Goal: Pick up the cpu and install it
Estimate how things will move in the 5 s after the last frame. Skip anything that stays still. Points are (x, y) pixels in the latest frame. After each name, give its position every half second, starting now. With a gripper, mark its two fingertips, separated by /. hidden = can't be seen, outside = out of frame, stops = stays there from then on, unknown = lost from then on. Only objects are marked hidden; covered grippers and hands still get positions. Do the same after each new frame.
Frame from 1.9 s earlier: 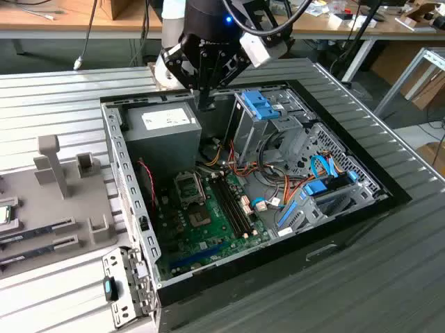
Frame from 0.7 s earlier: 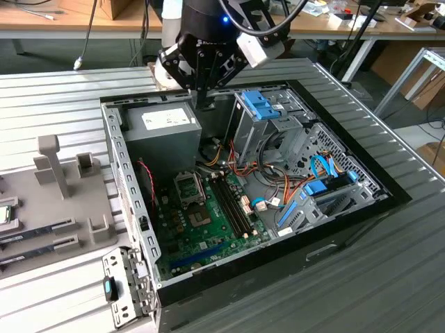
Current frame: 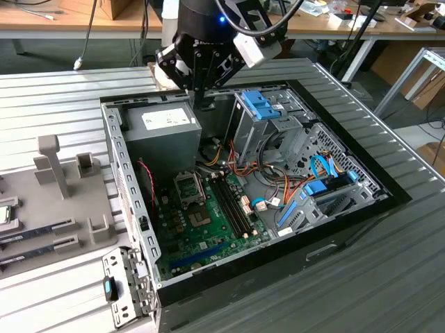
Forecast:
gripper: (196, 105)/(196, 105) (195, 105)/(195, 105) (194, 105)/(194, 105) (193, 105)/(193, 105) (191, 105)/(191, 106) (189, 106)/(189, 106) (187, 106)/(187, 106) (185, 106)/(185, 106) (183, 107)/(183, 107) stops

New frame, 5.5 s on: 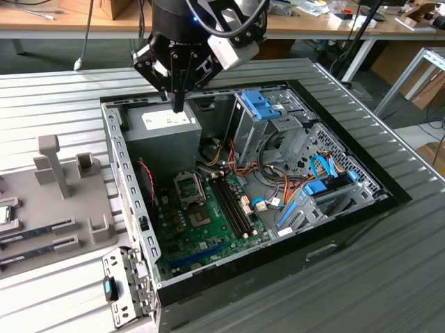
gripper: (178, 107)/(177, 107) (176, 107)/(176, 107) (175, 108)/(174, 108) (173, 108)/(172, 108) (171, 108)/(170, 108) (169, 108)/(169, 108) (168, 108)/(168, 108) stops

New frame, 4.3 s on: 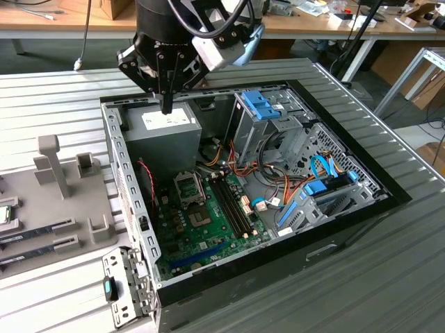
gripper: (166, 109)/(166, 109) (166, 109)/(165, 109) (165, 109)/(164, 109) (163, 109)/(163, 109) (162, 109)/(161, 109) (160, 109)/(160, 109) (159, 110)/(158, 110) (156, 110)/(156, 110) stops

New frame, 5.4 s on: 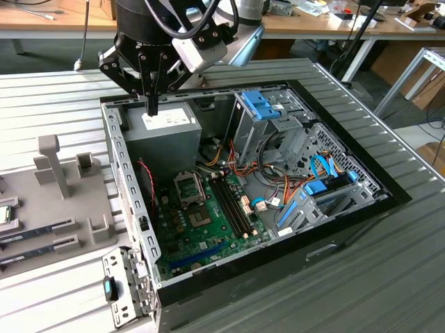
gripper: (152, 110)/(152, 110) (152, 110)/(152, 111) (152, 111)/(151, 111) (151, 111)/(151, 111) (150, 111)/(149, 111) (148, 111)/(148, 111) (146, 111)/(146, 111) (145, 112)/(144, 112) (143, 112)/(142, 112) stops

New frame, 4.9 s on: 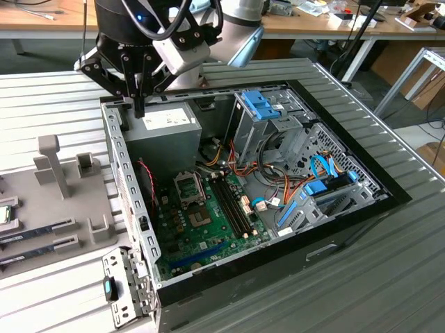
gripper: (140, 112)/(139, 112) (136, 113)/(136, 113) (133, 113)/(132, 113) (130, 113)/(129, 113) (127, 114)/(127, 114) (124, 114)/(124, 114) (121, 114)/(121, 115) (119, 115)/(118, 115) (117, 115)/(117, 115) (115, 115)/(115, 115) (113, 116)/(113, 116)

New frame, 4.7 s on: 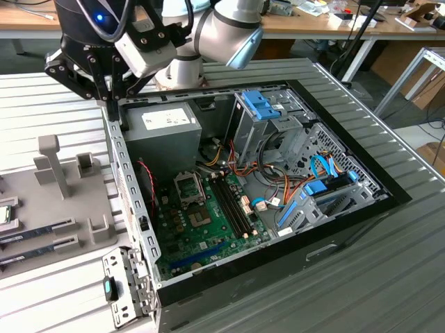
gripper: (114, 115)/(114, 115) (112, 116)/(112, 116) (110, 116)/(109, 116) (107, 116)/(107, 116) (104, 117)/(103, 117) (100, 117)/(100, 117) (97, 118)/(97, 118) (94, 118)/(94, 118) (91, 118)/(91, 118) (88, 119)/(87, 119) (85, 119)/(85, 119)

